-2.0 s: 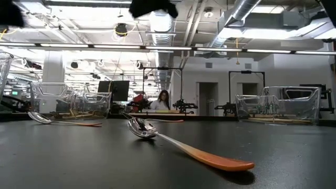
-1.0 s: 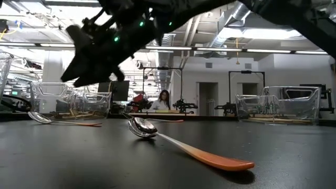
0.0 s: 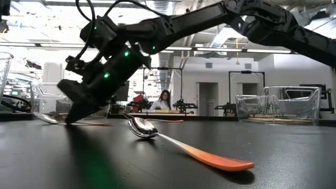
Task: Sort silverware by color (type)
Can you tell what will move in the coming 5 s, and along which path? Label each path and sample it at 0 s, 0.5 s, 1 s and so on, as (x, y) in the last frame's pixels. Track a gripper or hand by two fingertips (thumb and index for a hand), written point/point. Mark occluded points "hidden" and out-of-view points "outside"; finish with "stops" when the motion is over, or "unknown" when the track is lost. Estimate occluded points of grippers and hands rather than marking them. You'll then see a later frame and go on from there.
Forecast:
orange-handled metal spoon: (71, 122) (112, 63) (113, 19) hidden hidden hidden hidden hidden hidden hidden hidden
robot's left gripper: outside (48, 28)/(55, 18) (78, 16)/(82, 7) outside outside outside outside outside (54, 30)/(51, 24) (96, 42)/(99, 39) (100, 47)/(105, 44)
robot's right gripper: (75, 132)/(77, 131) (106, 72)/(106, 73) (112, 16)/(112, 16) (107, 1)/(107, 1) outside outside/(110, 5) outside/(114, 10) (130, 43)/(136, 48) (141, 81)/(143, 83) (148, 109)/(147, 109) (148, 116)/(148, 116)

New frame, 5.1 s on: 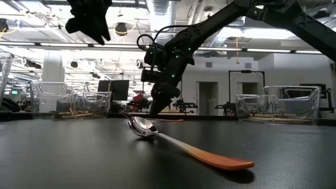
orange-handled metal spoon: (153, 119) (156, 120) (160, 106) (161, 77) (162, 44) (161, 38) (161, 40) (144, 64) (44, 46) hidden hidden
robot's left gripper: (104, 46)/(109, 42) (109, 44)/(113, 39) (108, 43)/(113, 39) (95, 38)/(98, 33) (120, 11)/outside (136, 27)/(137, 11) (144, 32)/(145, 26) (135, 45)/(135, 45) (79, 24)/(79, 23) (31, 28)/(31, 28) outside
robot's right gripper: (150, 117)/(149, 117) (154, 121)/(153, 120) (167, 134)/(167, 134) (157, 81)/(158, 81) (154, 41)/(155, 41) (158, 38)/(158, 38) (157, 38)/(157, 38) (146, 33)/(152, 36) (132, 1)/(138, 10) (148, 22)/(155, 29) (150, 24)/(157, 31)

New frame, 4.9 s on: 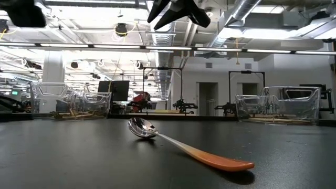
orange-handled metal spoon: (188, 149) (188, 149) (188, 149) (188, 149) (190, 148) (192, 148) (192, 131) (152, 71) (145, 50) (145, 42) (144, 37)
robot's left gripper: outside outside outside outside (18, 8)/outside (25, 17)/(19, 1) (31, 22)/(26, 8) (58, 15)/(56, 2) outside (122, 26)/(126, 14) (127, 30)/(129, 27)
robot's right gripper: (148, 22)/(155, 29) (160, 44)/(169, 52) (150, 87)/(165, 98) (159, 104)/(187, 115) (155, 115)/(179, 123) (150, 149)/(176, 154) (192, 161)/(193, 161) (141, 62)/(141, 63) (137, 46)/(137, 46) (139, 38)/(140, 38) (137, 31)/(138, 31)

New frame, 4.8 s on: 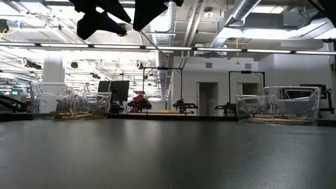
orange-handled metal spoon: (144, 35) (145, 39) (107, 43) hidden hidden hidden hidden hidden hidden hidden hidden
robot's left gripper: (126, 33)/(130, 23) (128, 30)/(128, 30) (100, 34)/(100, 34) outside outside outside outside outside outside outside outside
robot's right gripper: (137, 30)/(137, 30) (137, 31)/(138, 31) (127, 32)/(135, 37) (136, 17)/(146, 25) (140, 19)/(150, 27) (141, 17)/(150, 26) outside outside outside outside outside

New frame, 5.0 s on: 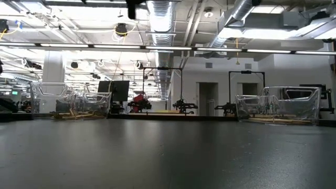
hand on the left: outside outside (29, 107)/(33, 109) outside outside outside outside (163, 111)/(163, 114) (166, 113)/(165, 115) outside outside
hand on the right: outside outside outside (21, 40)/(28, 40) (15, 46)/(22, 43) (48, 58)/(55, 56) (104, 71)/(108, 70) (143, 81)/(140, 85) (208, 108)/(208, 113) (218, 108)/(218, 112) (225, 114)/(223, 118)
robot's left gripper: outside outside outside (84, 8)/(84, 8) (84, 19)/(84, 19) (89, 32)/(89, 32) (86, 34)/(86, 33) (84, 41)/(84, 41) (86, 44)/(86, 44) stops
robot's right gripper: outside outside outside outside (273, 18)/(273, 18) (274, 16)/(274, 16) (271, 26)/(271, 27) (271, 27)/(271, 27) (271, 36)/(271, 36) (271, 49)/(271, 49) (271, 50)/(271, 50)

